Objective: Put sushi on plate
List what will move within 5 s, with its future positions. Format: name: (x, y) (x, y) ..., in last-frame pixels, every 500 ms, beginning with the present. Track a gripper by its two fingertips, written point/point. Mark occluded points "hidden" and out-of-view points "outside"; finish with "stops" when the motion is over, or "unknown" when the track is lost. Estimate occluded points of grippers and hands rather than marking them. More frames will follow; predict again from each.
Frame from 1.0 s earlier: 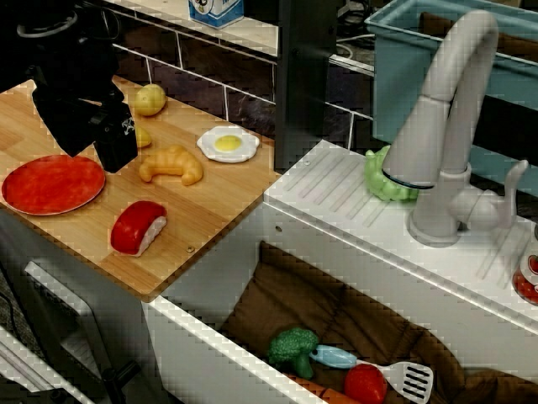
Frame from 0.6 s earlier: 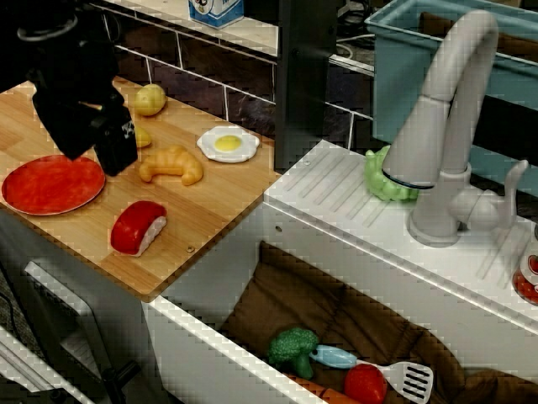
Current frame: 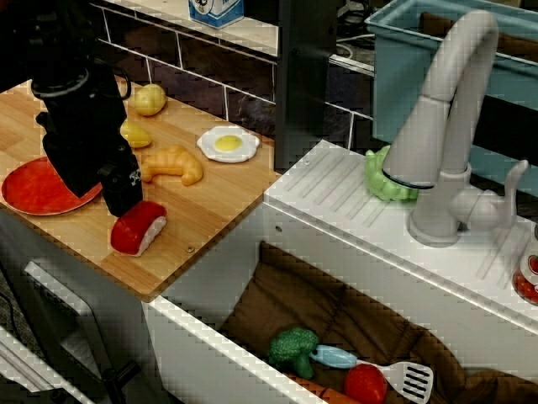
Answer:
red and white sushi: (139, 228) (139, 228) (139, 228) (140, 228) (144, 227) (141, 222) (133, 201) (124, 140) (90, 140) (56, 161) (39, 184)
black robot gripper: (79, 195)/(118, 215) (82, 212)/(120, 231) (79, 226)/(120, 240) (88, 233)/(129, 245) (110, 234)/(150, 250) (105, 236)/(143, 253) (100, 217)/(136, 228) (93, 157)/(126, 161) (58, 152)/(88, 158) (21, 165)/(49, 174) (2, 163)/(32, 172)

